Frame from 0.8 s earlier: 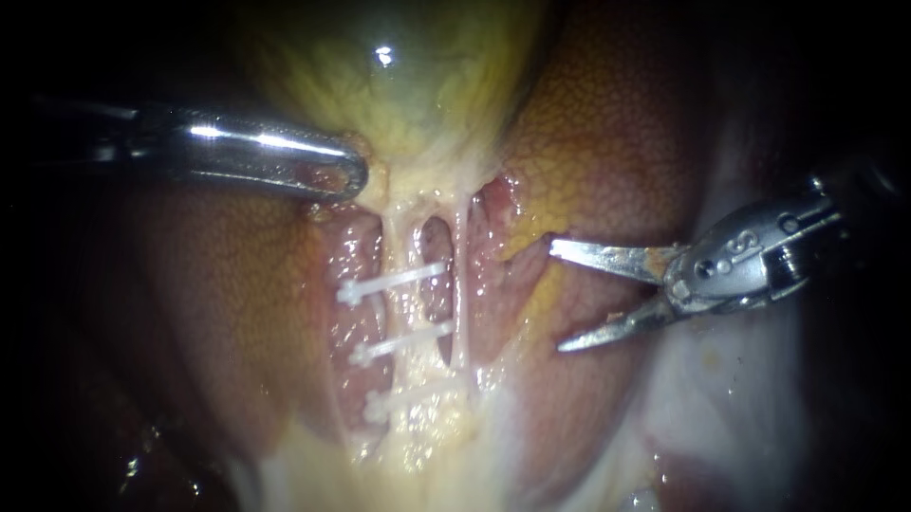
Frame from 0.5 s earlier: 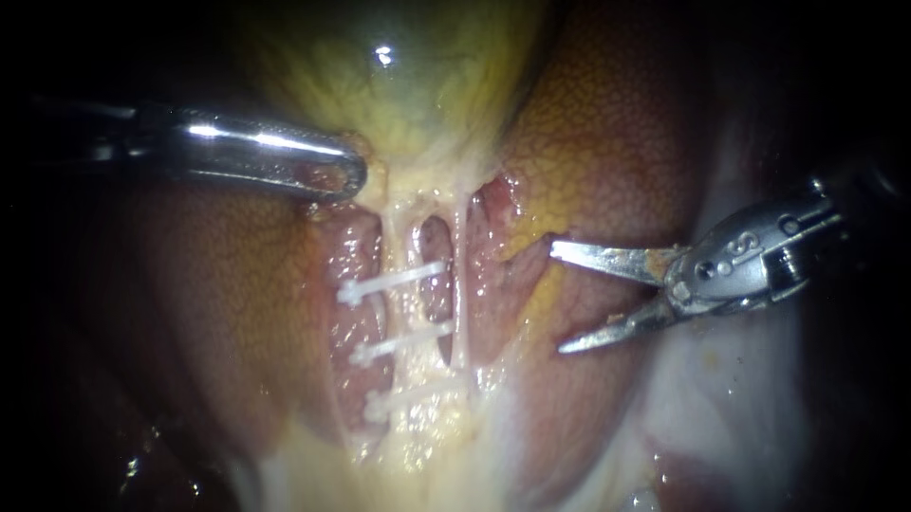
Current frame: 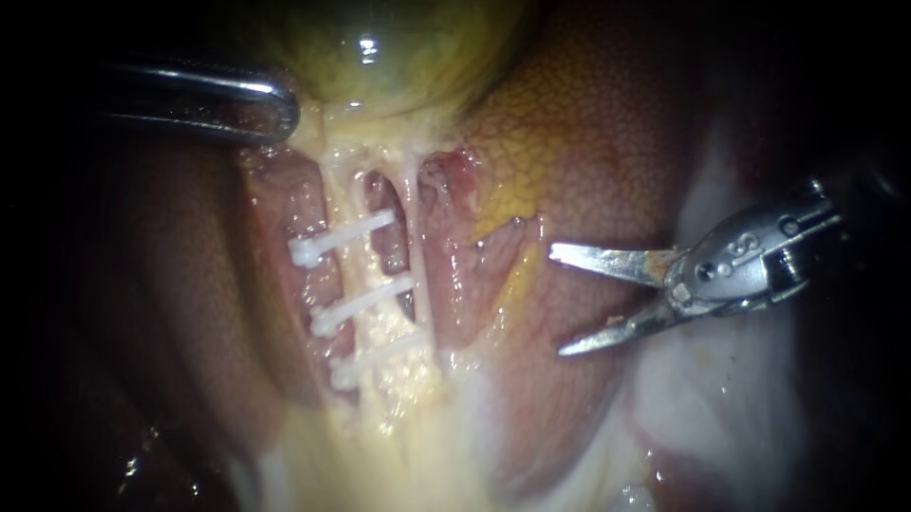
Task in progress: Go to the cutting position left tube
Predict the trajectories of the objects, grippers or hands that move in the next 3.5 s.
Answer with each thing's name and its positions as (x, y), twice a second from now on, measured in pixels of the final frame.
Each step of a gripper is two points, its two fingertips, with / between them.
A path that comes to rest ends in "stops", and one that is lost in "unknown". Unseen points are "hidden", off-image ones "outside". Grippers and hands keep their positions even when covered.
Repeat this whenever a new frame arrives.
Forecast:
white surgical clip: (339, 239) (342, 242) (345, 245) (349, 247) (351, 250) (349, 253) (337, 252) (325, 252)
white surgical clip: (359, 303) (361, 306) (363, 310) (366, 313) (367, 315) (366, 318) (359, 323) (352, 327)
left gripper: (298, 104)/(293, 124) (301, 110)/(297, 129) (304, 115)/(300, 134) (307, 121)/(303, 139) (312, 124)/(308, 143) stops
right gripper: (549, 250)/(558, 353) (499, 247)/(509, 343) (448, 244)/(459, 334) (397, 240)/(410, 324) (384, 249)/(370, 322) (339, 257)/(325, 330) (284, 261)/(296, 336) (239, 263)/(276, 341)

